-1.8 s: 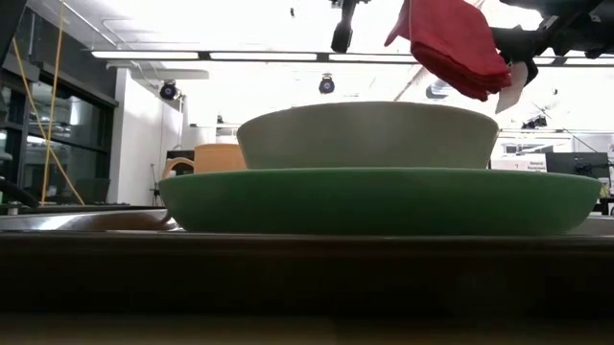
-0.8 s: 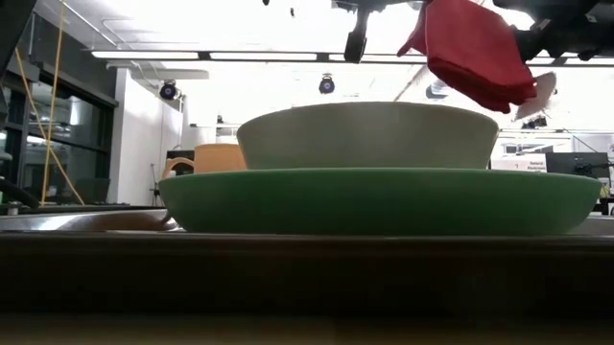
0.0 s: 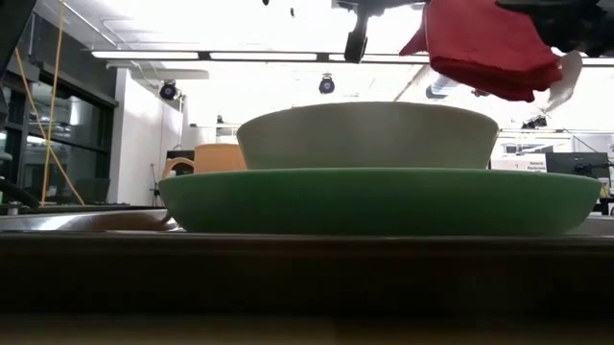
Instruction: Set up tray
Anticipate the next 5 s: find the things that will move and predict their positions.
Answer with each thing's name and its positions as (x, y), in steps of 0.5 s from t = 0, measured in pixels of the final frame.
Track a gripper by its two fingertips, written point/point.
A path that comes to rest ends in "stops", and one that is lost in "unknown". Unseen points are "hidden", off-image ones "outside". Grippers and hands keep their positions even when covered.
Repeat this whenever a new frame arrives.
red cloth napkin: (485, 47) (497, 59) (522, 74) (543, 89) (559, 115) (565, 134) (559, 147) (552, 145) (545, 143) (538, 146) (535, 153)
robot's left gripper: outside (426, 35)/(432, 17) (406, 64)/(412, 48) (362, 105)/(369, 93) (318, 127)/(325, 119) (283, 141)/(289, 136) (272, 146)/(277, 144) (260, 117)/(263, 115) (240, 97)/(243, 93) (236, 93)/(238, 88) (218, 78)/(219, 71)
robot's right gripper: (494, 3)/(494, 4) (497, 11)/(497, 11) (508, 20)/(508, 20) (525, 24)/(525, 24) (535, 60)/(535, 60) (536, 79)/(536, 79) (525, 91)/(525, 91) (513, 76)/(513, 76) (511, 79)/(511, 79) (492, 99)/(492, 99) (476, 105)/(476, 105)

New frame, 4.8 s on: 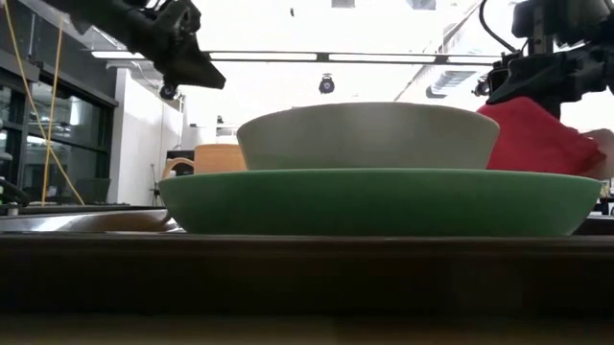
red cloth napkin: (532, 151) (538, 156) (555, 165) (552, 170) (545, 149) (573, 188) (584, 202) (588, 208) (585, 218) stops
robot's left gripper: (225, 87)/(226, 81) (213, 73)/(214, 66) stops
robot's right gripper: (485, 103)/(485, 103) (486, 108)/(486, 108) (510, 111)/(510, 111) (511, 124)/(511, 124) (491, 95)/(491, 95) (525, 154)/(525, 154) (541, 178)/(541, 178) (561, 192)/(561, 192) (572, 218)/(572, 218) (569, 216)/(569, 216) (582, 213)/(582, 213)

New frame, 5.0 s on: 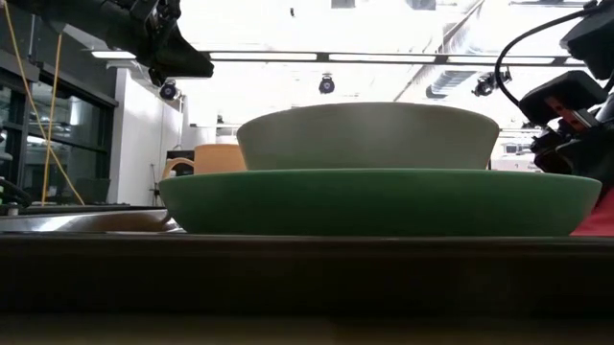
red cloth napkin: (585, 217) (583, 219) (583, 219) (582, 219) (581, 219) (579, 222) (579, 222) (574, 226) stops
robot's right gripper: (582, 213)/(582, 213) (581, 224)/(581, 224) (584, 228)/(584, 228) (582, 224)/(586, 228) (579, 208)/(598, 223) (602, 209)/outside outside (607, 177)/(612, 183) (553, 150)/(556, 154) (502, 124)/(504, 128) (493, 109)/(493, 113)

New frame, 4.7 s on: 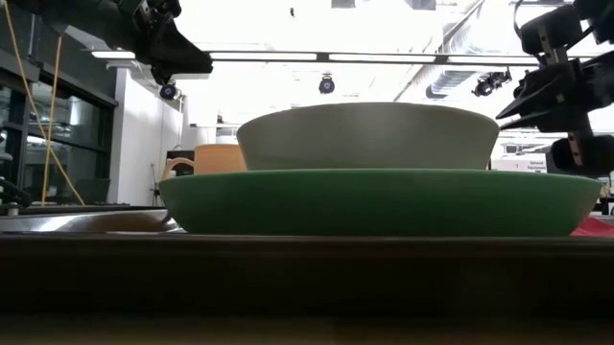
robot's left gripper: (213, 69)/(212, 62) (212, 63)/(209, 55) (206, 68)/(202, 62) (203, 62)/(199, 57) (203, 73)/(198, 68) (203, 73)/(198, 68) (204, 70)/(199, 65) (204, 71)/(199, 66) (203, 72)/(198, 68) stops
robot's right gripper: (496, 119)/(498, 123) (491, 100)/(491, 104) (492, 100)/(492, 102) (497, 94)/(497, 95) (506, 86)/(506, 87) (505, 82)/(505, 83) (504, 95)/(504, 97) (556, 121)/(561, 129) (572, 155)/(585, 163) (568, 184)/(585, 187) (568, 201)/(586, 201)

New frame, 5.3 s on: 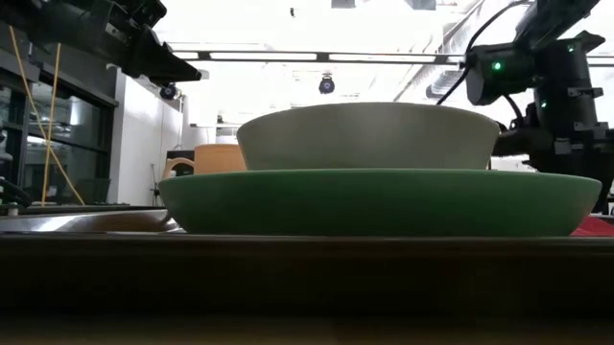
metal fork: hidden hidden hidden hidden hidden hidden (562, 217) (558, 206) (550, 179) (548, 168) (542, 163)
robot's right gripper: (575, 216)/(593, 214) (576, 232)/(595, 230) (577, 246)/(597, 246) (569, 245)/(589, 244) (575, 244)/(582, 244) (580, 244)/(581, 244) (547, 224)/(547, 224) (546, 216)/(547, 216) (529, 188)/(529, 188) (515, 177)/(516, 177) (503, 169)/(504, 169)

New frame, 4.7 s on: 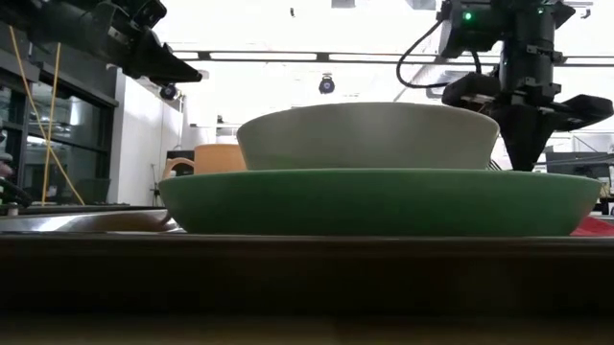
metal fork: (547, 164) (539, 163) (553, 169) (566, 175) (564, 193) (561, 211) (560, 219) (560, 224) stops
robot's right gripper: (516, 174)/(517, 174) (496, 176)/(497, 176) (511, 184)/(512, 184) (532, 190)/(533, 190) (535, 208)/(537, 209) (538, 221)/(540, 222) (537, 227)/(539, 228) (540, 227)/(543, 227) (535, 225)/(549, 228) (524, 190)/(539, 195) (467, 153)/(479, 160)

